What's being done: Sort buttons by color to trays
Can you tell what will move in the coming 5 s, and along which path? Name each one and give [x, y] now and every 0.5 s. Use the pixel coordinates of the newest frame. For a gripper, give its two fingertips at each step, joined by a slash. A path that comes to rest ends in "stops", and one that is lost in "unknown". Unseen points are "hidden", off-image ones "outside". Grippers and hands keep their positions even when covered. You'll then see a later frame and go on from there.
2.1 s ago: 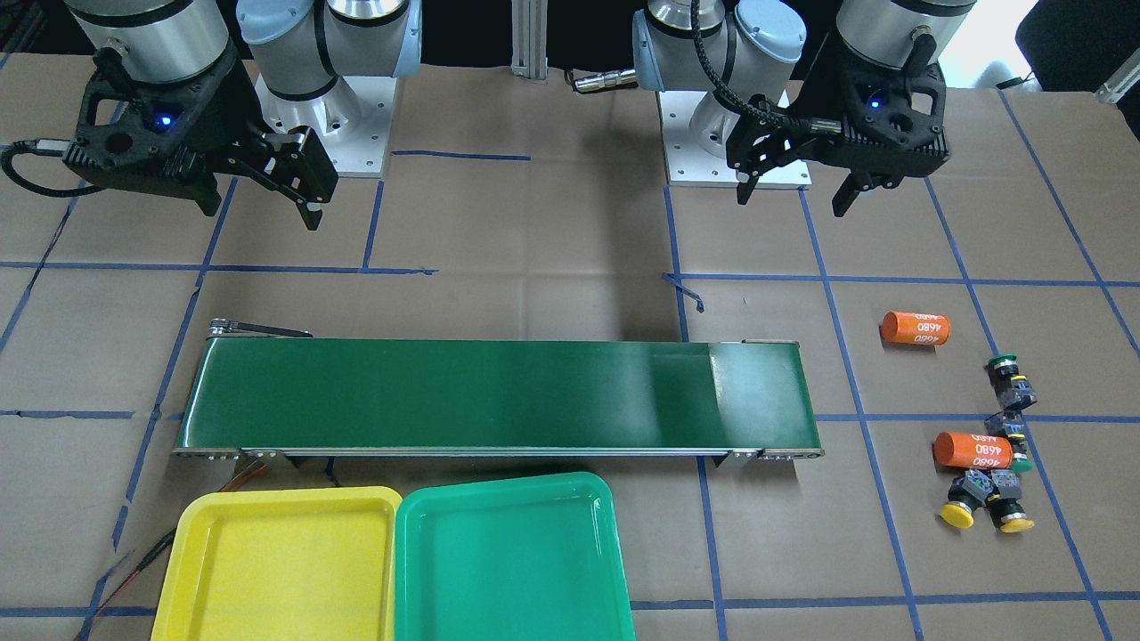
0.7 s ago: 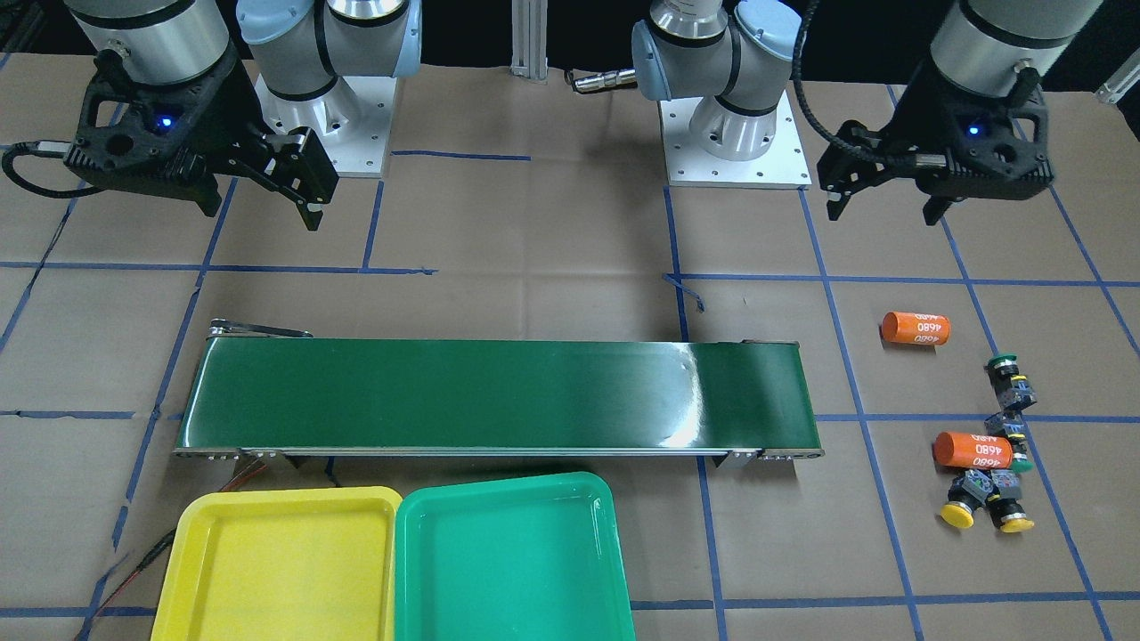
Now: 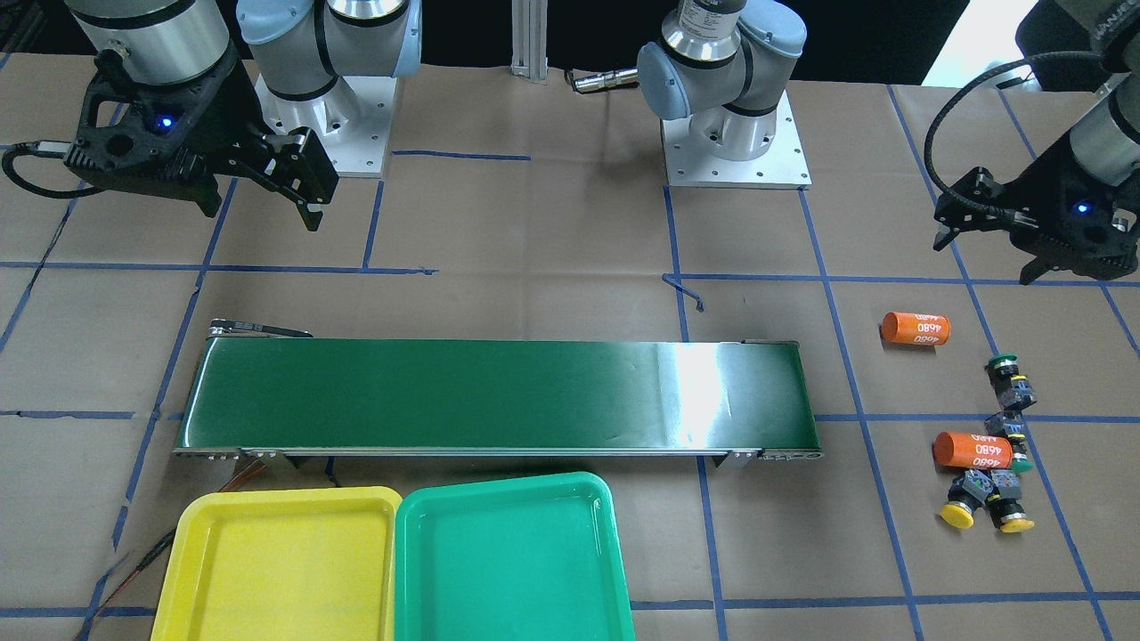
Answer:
orange cylinder: [916, 329] [916, 329] [916, 329] [916, 329] [916, 330] [917, 331] [901, 335] [854, 346] [806, 356] [756, 365] [709, 373]
robot's left gripper: [1012, 279]/[934, 247] [1011, 308]/[954, 258] [974, 320]/[940, 265] [945, 335]/[926, 283] [923, 355]/[913, 307] [914, 351]/[908, 323] [913, 357]/[905, 328] [889, 368]/[877, 333] [810, 371]/[797, 335] [733, 367]/[726, 332] [712, 389]/[708, 355]

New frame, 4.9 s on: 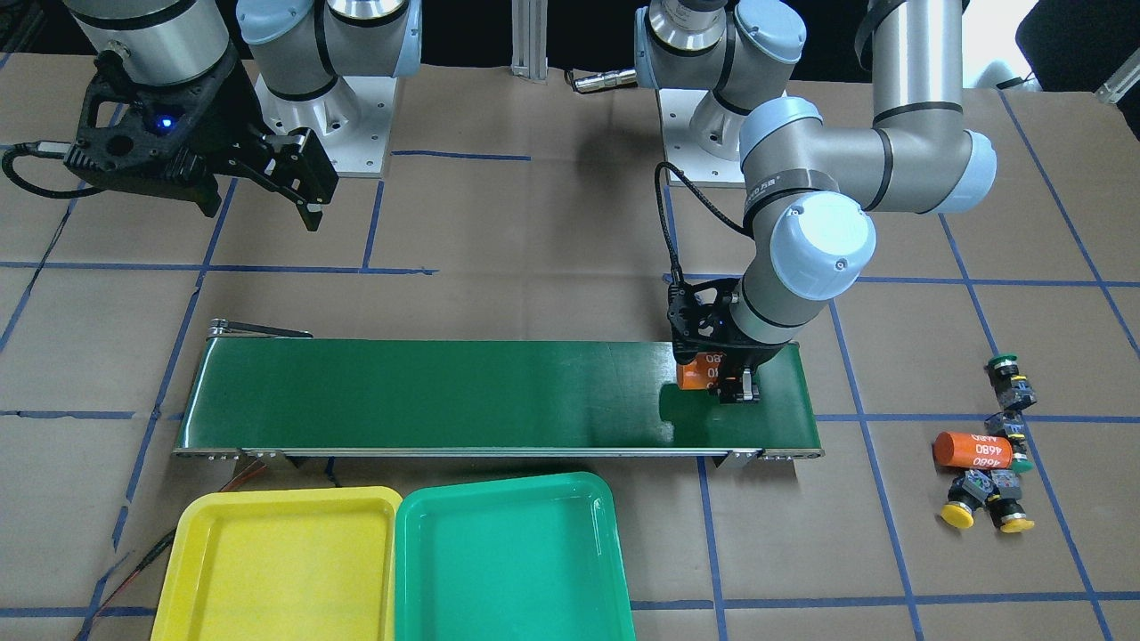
orange cylinder: [711, 372] [696, 377] [682, 382] [645, 383] [605, 383] [569, 383] [535, 383] [497, 383] [451, 382] [410, 381] [371, 380]
yellow push button: [965, 499] [965, 499] [965, 499] [965, 499] [965, 499] [965, 499] [965, 499] [966, 496] [944, 478] [841, 439] [787, 411]
robot's left gripper: [712, 387]/[708, 353] [719, 400]/[713, 360] [790, 414]/[769, 350] [907, 431]/[866, 369] [992, 478]/[938, 420] [1011, 522]/[954, 465] [989, 535]/[938, 482] [966, 522]/[939, 493] [951, 490]/[933, 469] [826, 452]/[816, 427] [740, 394]/[737, 371]
robot's right gripper: [309, 219]/[215, 204] [307, 218]/[213, 204] [305, 215]/[209, 206] [309, 207]/[209, 216] [306, 191]/[222, 237] [296, 199]/[249, 267] [290, 241]/[261, 309] [280, 247]/[253, 315] [285, 250]/[259, 318] [306, 250]/[280, 318] [310, 238]/[288, 307]

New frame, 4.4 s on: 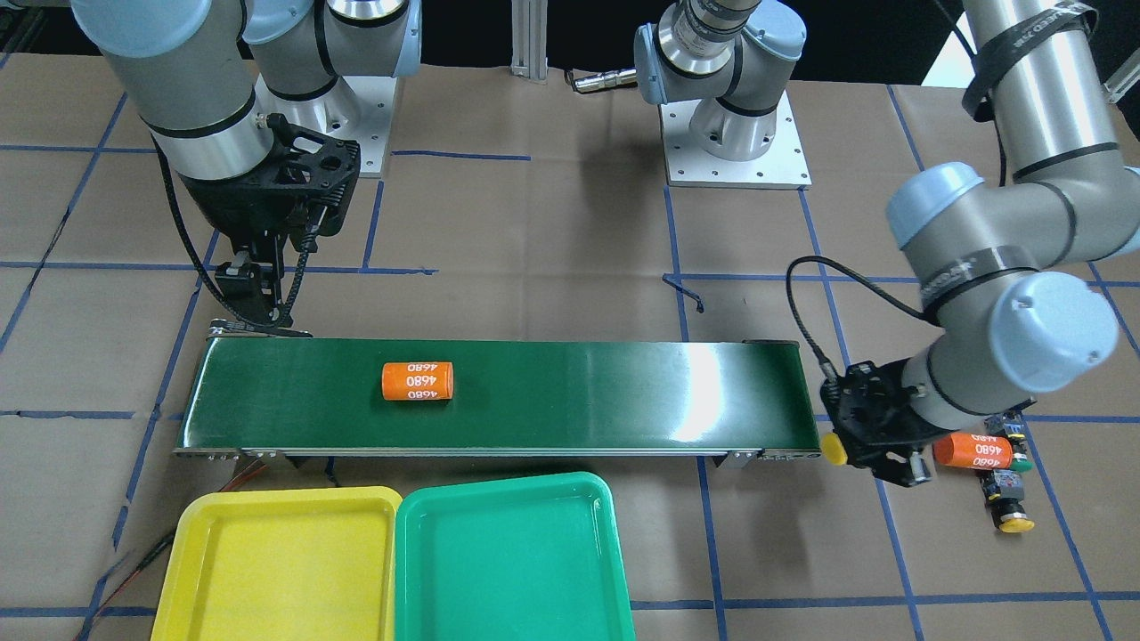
orange cylinder: [417, 381] [377, 380] [338, 380] [297, 379] [255, 378] [213, 378] [163, 389] [114, 400] stops
orange cylinder: [973, 450] [973, 450] [973, 450] [973, 450] [973, 450] [973, 451] [973, 452] [973, 454] [899, 435] [820, 415] [760, 402]
yellow push button: [850, 443] [796, 415] [742, 387] [696, 374] [659, 373] [622, 372] [587, 372] [553, 372] [516, 372] [478, 372] [438, 373]
robot's left gripper: [851, 458]/[839, 434] [748, 402]/[744, 378] [725, 385]/[723, 359] [793, 419]/[777, 354] [901, 439]/[883, 372] [961, 466]/[950, 403] [977, 483]/[968, 422] [961, 485]/[956, 435] [949, 468]/[945, 434] [841, 439]/[838, 402] [739, 412]/[738, 377]
robot's right gripper: [304, 250]/[278, 319] [310, 240]/[287, 309] [314, 233]/[287, 302] [313, 234]/[287, 303] [315, 243]/[299, 313] [319, 246]/[304, 316] [332, 255]/[318, 324] [390, 292]/[382, 360] [433, 326]/[426, 391] [452, 336]/[444, 400] [446, 339]/[440, 399]

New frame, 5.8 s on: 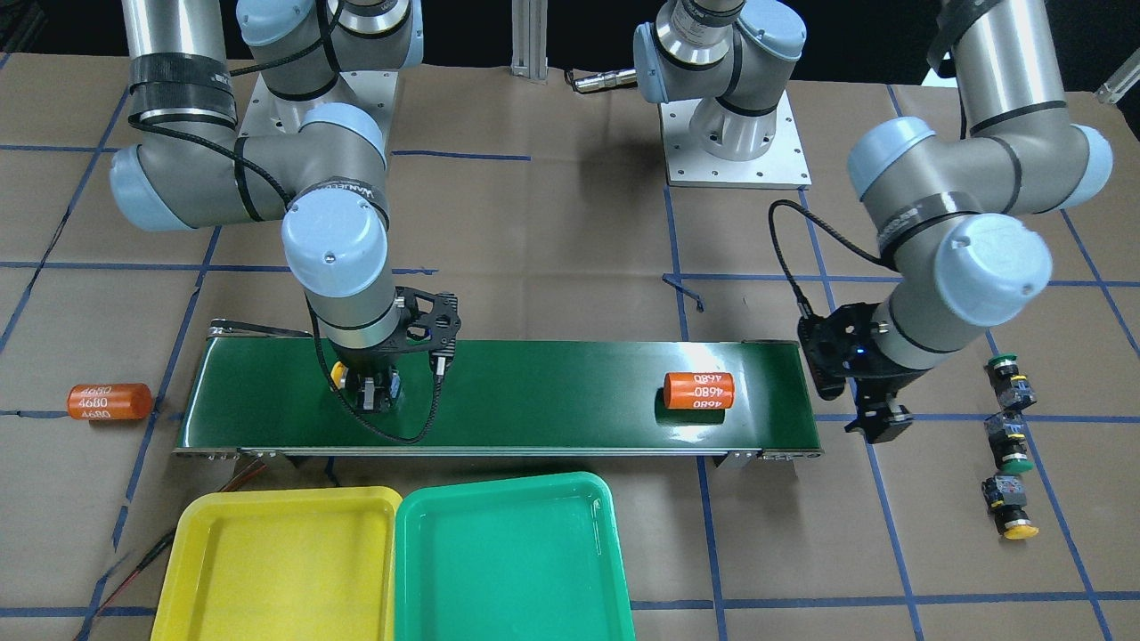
orange cylinder: [698, 392] [661, 391] [624, 390] [586, 390] [546, 390] [506, 390] [465, 390] [426, 389] [386, 388] [346, 388] [306, 387]
yellow push button: [365, 377] [332, 445] [300, 513] [276, 576] [296, 611] stops
green push button: [1010, 381] [1010, 381] [1010, 381] [1010, 381] [1008, 381] [994, 381] [953, 383] [858, 389] [763, 394] [700, 397] [664, 396]
robot's left gripper: [843, 426]/[822, 361] [976, 415]/[930, 359] [1052, 420]/[986, 386] [1054, 415]/[991, 399] [1021, 405]/[993, 398] [1021, 406]/[999, 398] [941, 412]/[920, 394] [809, 409]/[796, 387] [720, 406]/[714, 384] [740, 421]/[721, 367] [900, 421]/[850, 365]
robot's right gripper: [385, 371]/[381, 399] [319, 381]/[314, 410] [275, 450]/[268, 483] [290, 564]/[286, 600] [302, 585]/[300, 630] [289, 530]/[274, 618] [298, 383]/[275, 464] [340, 281]/[320, 350] [339, 275]/[319, 343] [326, 265]/[303, 334] [332, 253]/[312, 321]

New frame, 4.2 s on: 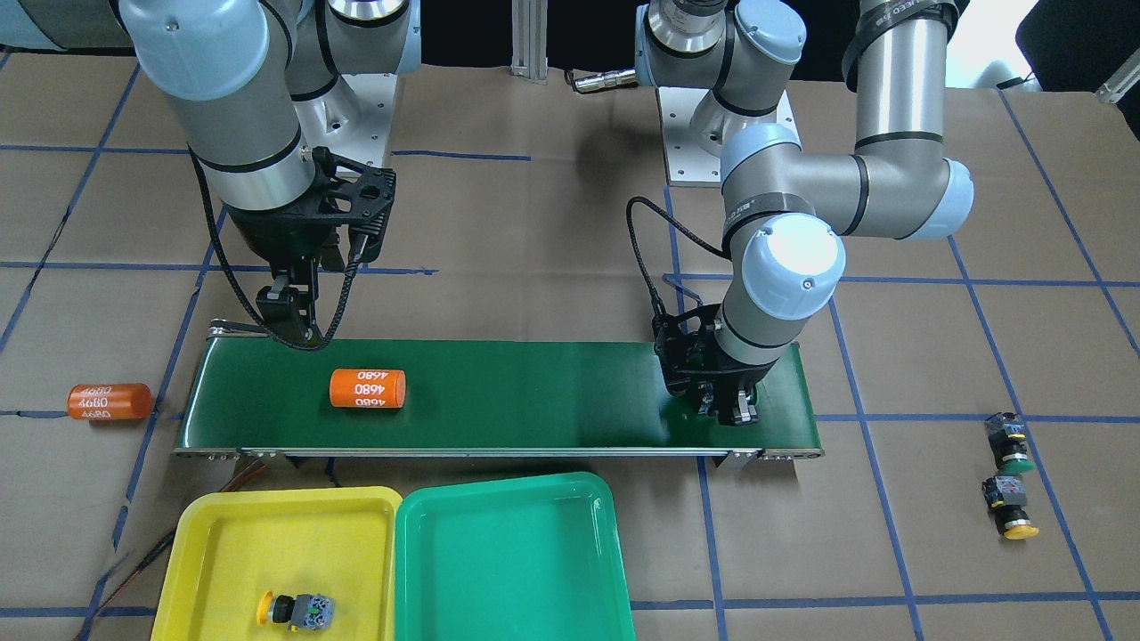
orange cylinder: [110, 401] [110, 401] [110, 401] [110, 401] [105, 400] [99, 399] [103, 386] [110, 368] [112, 361] [115, 354] [116, 351]
orange cylinder: [367, 388] [327, 388] [286, 387] [245, 388] [199, 399] [153, 410] [132, 429] [122, 452] stops
green push button: [718, 397] [683, 396] [647, 396] [612, 395] [574, 395] [537, 395] [501, 395] [466, 394] [428, 393] [391, 392] [346, 394]
green push button: [1008, 442] [1008, 442] [1008, 442] [1008, 442] [1008, 442] [1008, 442] [986, 430] [955, 413] [857, 401] [754, 390] [680, 385]
robot's left gripper: [713, 410]/[705, 380] [810, 424]/[775, 363] [960, 418]/[903, 370] [1031, 429]/[967, 399] [1047, 452]/[986, 429] [1019, 449]/[982, 435] [1017, 439]/[994, 429] [944, 417]/[921, 400] [773, 397]/[761, 375] [713, 395]/[706, 373] [743, 416]/[722, 359]
robot's right gripper: [332, 270]/[310, 337] [326, 258]/[305, 327] [338, 254]/[319, 322] [344, 260]/[327, 328] [346, 271]/[329, 339] [357, 287]/[340, 355] [367, 312]/[352, 380] [400, 342]/[391, 408] [410, 347]/[404, 411] [396, 350]/[391, 412] [344, 384]/[343, 409]

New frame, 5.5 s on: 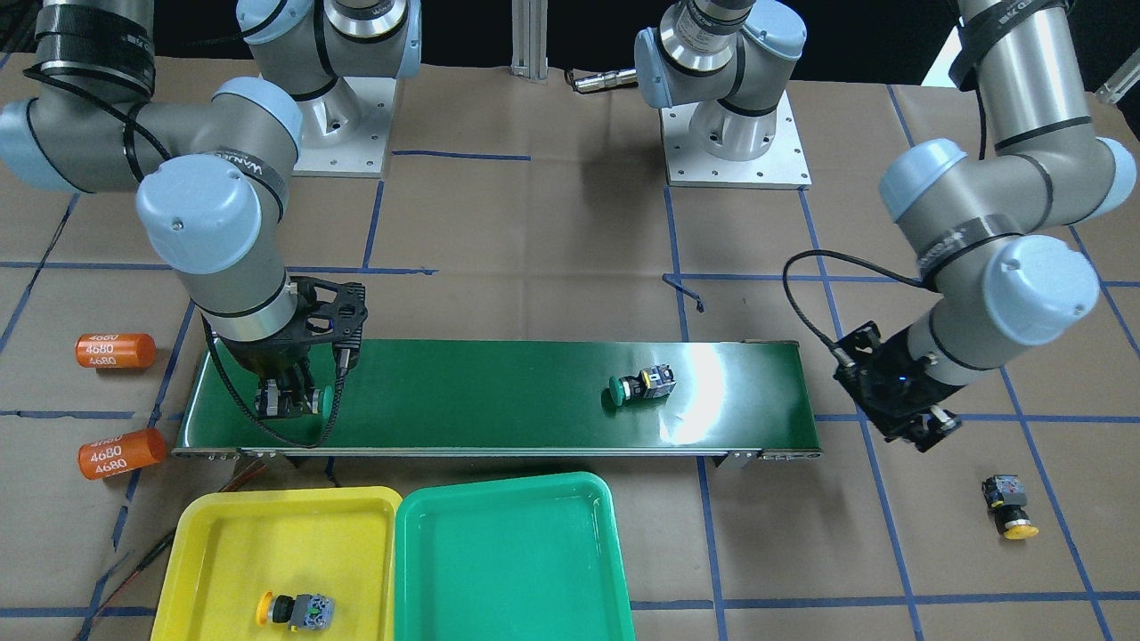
green push button: [294, 399] [358, 464] [421, 529] [474, 582] stops
green push button: [641, 385] [605, 385] [569, 385] [533, 384] [493, 384] [454, 383] [413, 382] [372, 381] [330, 388] [288, 401] [246, 413]
yellow push button: [1010, 507] [1010, 507] [1010, 507] [1009, 504] [1003, 483] [997, 462] [918, 431] [807, 395] [743, 381] [712, 384] [681, 387]
robot's left gripper: [884, 437]/[837, 380] [1007, 475]/[943, 431] [1061, 506]/[989, 481] [1042, 510]/[974, 493] [1023, 509]/[992, 501] [1017, 476]/[986, 463] [926, 425]/[902, 401] [806, 398]/[793, 370] [750, 392]/[747, 364] [739, 402]/[736, 365] [767, 395]/[742, 331]
robot's right gripper: [301, 386]/[298, 408] [296, 435]/[290, 460] [416, 547]/[412, 574] [484, 555]/[478, 598] [470, 502]/[458, 583] [400, 397]/[388, 475] [372, 342]/[369, 414] [349, 354]/[345, 422] [339, 357]/[331, 422] [293, 384]/[290, 408] [257, 390]/[251, 414]

